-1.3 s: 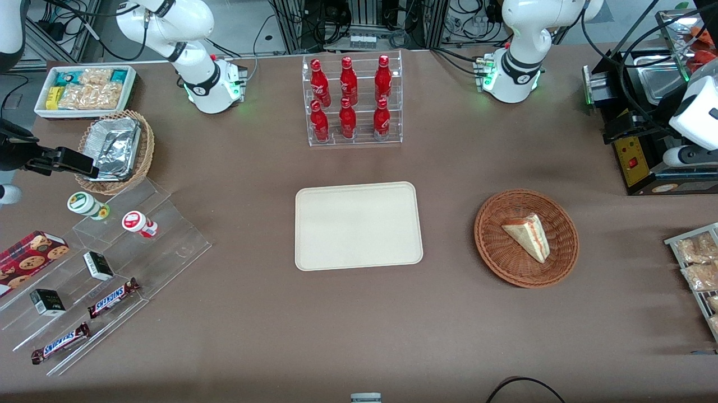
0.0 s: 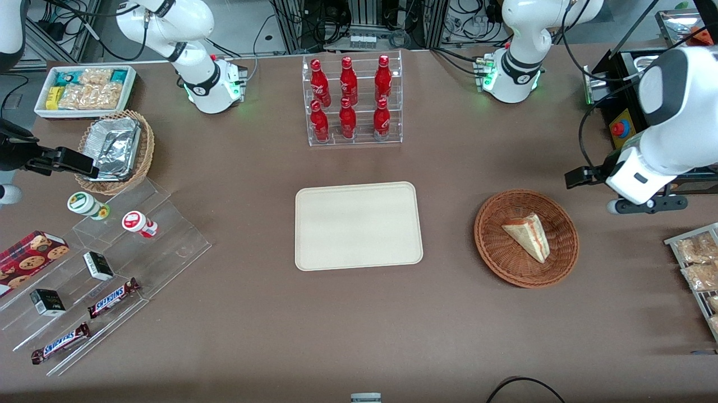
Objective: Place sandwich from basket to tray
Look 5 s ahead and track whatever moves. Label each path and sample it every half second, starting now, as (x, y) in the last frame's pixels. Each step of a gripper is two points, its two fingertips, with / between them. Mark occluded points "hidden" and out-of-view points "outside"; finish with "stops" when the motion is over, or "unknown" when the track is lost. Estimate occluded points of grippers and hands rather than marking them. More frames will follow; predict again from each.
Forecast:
triangular sandwich: (528, 235) (528, 235) (528, 235) (528, 235) (528, 235) (528, 235) (529, 234) (530, 233) (521, 231) (474, 230) (427, 229)
gripper: (569, 185)/(607, 182) (552, 197)/(587, 193) (544, 213)/(573, 200) (537, 234)/(557, 213) (525, 233)/(544, 211) (522, 232)/(541, 211) (521, 233)/(535, 216) (527, 228)/(531, 222) (524, 221)/(528, 218) (480, 210)/(485, 208) (422, 205)/(427, 204)

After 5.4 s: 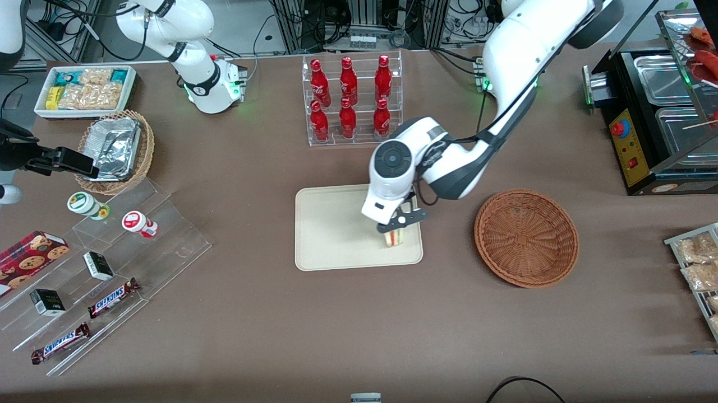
triangular sandwich: (392, 228) (373, 228) (368, 227) stops
gripper: (387, 207)/(392, 206) (364, 209)/(368, 207) (364, 210)/(369, 209) (364, 214)/(369, 212) (358, 216)/(371, 211) (349, 221)/(377, 211) (351, 216)/(383, 207) (394, 206)/(429, 199) (459, 210)/(497, 205) (481, 210)/(521, 205) (525, 192)/(566, 190)

